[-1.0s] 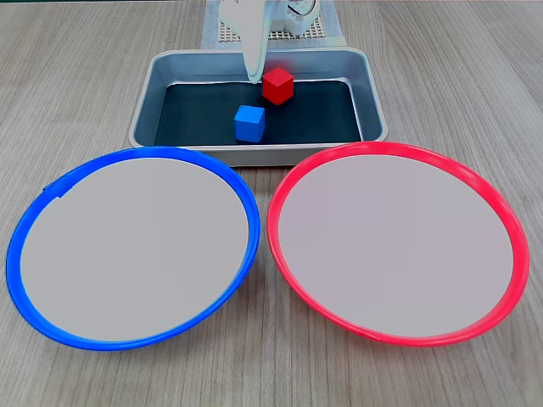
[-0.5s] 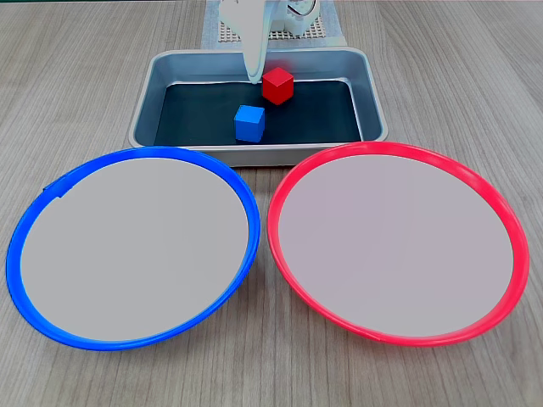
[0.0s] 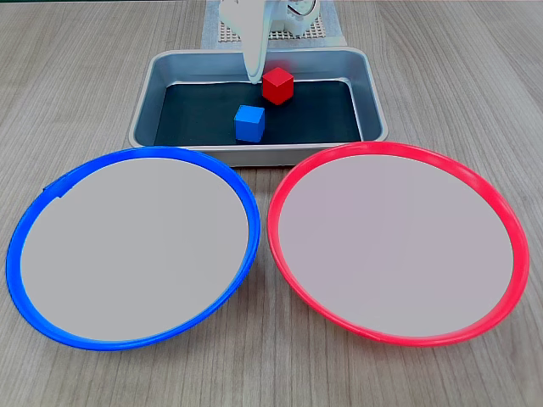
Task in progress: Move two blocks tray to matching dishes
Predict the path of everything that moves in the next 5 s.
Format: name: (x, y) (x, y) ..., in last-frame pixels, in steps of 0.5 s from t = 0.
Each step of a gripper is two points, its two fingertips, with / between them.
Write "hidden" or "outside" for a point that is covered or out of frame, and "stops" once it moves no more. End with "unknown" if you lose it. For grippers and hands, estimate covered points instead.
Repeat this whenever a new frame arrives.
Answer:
blue cube: (249, 124) (249, 124) (246, 123) (215, 144) (174, 196) (168, 237) stops
red cube: (277, 86) (277, 86) (277, 86) (277, 86) (277, 86) (277, 86) (277, 86) (281, 88) (301, 93) (368, 164) (406, 270)
white robot gripper: (254, 82)/(255, 81) (238, 64)/(253, 64) (228, 105)/(270, 111) (199, 140)/(233, 151) (158, 161)/(190, 177) (175, 134)/(198, 133) (259, 57)/(295, 42) (270, 83)/(309, 66) (283, 97)/(320, 84) (334, 157)/(392, 158) (325, 176)/(399, 178)

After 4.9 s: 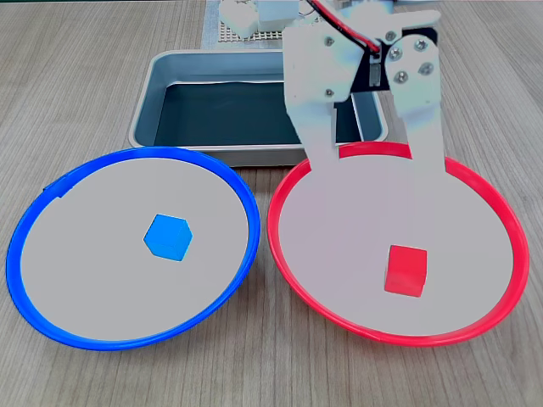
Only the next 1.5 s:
white robot gripper: (335, 205)/(428, 208) (283, 61)/(286, 60) (262, 76)/(264, 75) (254, 82)/(255, 81)

